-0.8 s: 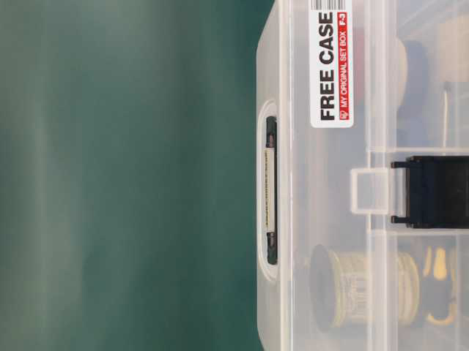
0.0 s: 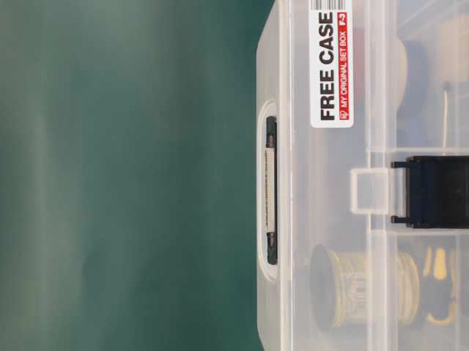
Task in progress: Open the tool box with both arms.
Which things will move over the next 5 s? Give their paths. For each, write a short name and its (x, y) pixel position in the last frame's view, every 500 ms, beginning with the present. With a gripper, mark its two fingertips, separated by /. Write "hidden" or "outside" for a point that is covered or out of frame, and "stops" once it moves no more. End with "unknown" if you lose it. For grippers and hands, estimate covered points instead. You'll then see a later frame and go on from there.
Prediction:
clear plastic toolbox lid: (321, 177) (321, 177) (321, 176) (321, 176) (299, 176) (277, 176) (255, 176) (241, 178) (229, 180) (229, 186) (232, 188)
left gripper: outside outside outside outside outside outside outside outside (200, 19)/(205, 17) (203, 31)/(208, 30) (206, 44)/(211, 42)

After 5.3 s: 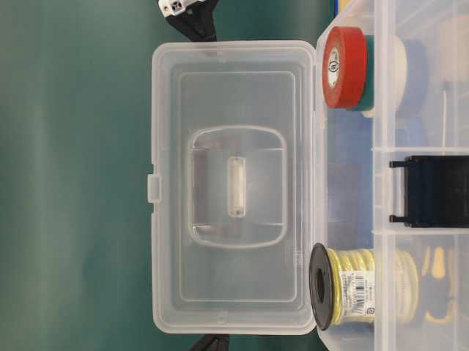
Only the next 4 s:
clear plastic toolbox lid: (234, 188) (236, 187) (247, 188) (255, 188) stops
left gripper: (210, 50)/(215, 48) (216, 44)/(221, 42) (215, 24)/(222, 21) (218, 10)/(226, 6) (230, 10)/(240, 6) (238, 3)/(247, 0) outside outside outside
right gripper: (221, 328)/(228, 329) (228, 338)/(236, 340) outside outside outside outside outside outside outside

